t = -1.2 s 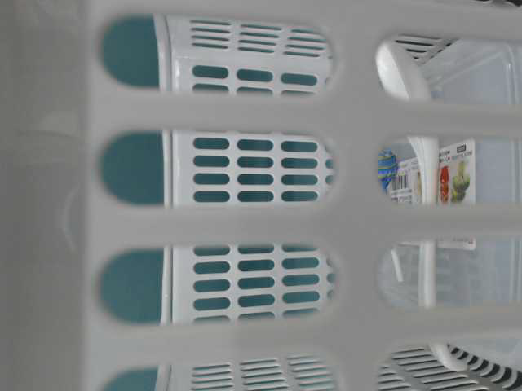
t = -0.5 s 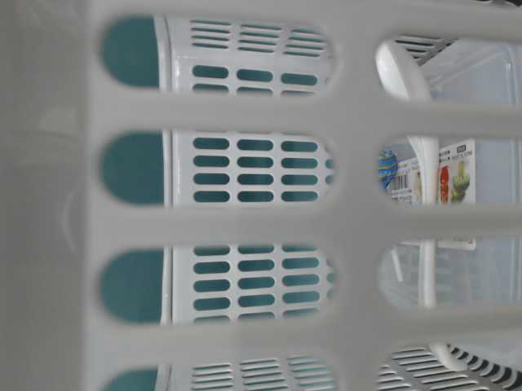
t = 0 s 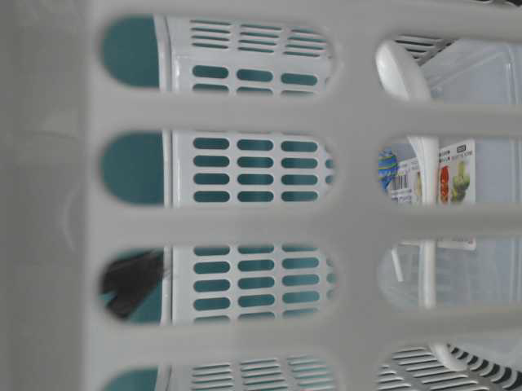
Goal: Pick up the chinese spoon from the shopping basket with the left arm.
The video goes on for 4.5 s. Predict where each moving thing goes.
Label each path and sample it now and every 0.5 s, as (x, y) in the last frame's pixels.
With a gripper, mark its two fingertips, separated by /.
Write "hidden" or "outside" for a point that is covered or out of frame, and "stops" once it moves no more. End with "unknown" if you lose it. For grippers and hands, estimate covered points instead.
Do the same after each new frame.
white chinese spoon: (423, 195) (423, 195) (391, 190) (313, 177) (251, 167) hidden hidden hidden hidden hidden
black robot gripper: (170, 269)/(162, 253) (354, 224)/(345, 231) (428, 193)/(420, 213) (341, 182)/(338, 202) (272, 173)/(272, 192) outside outside outside outside outside

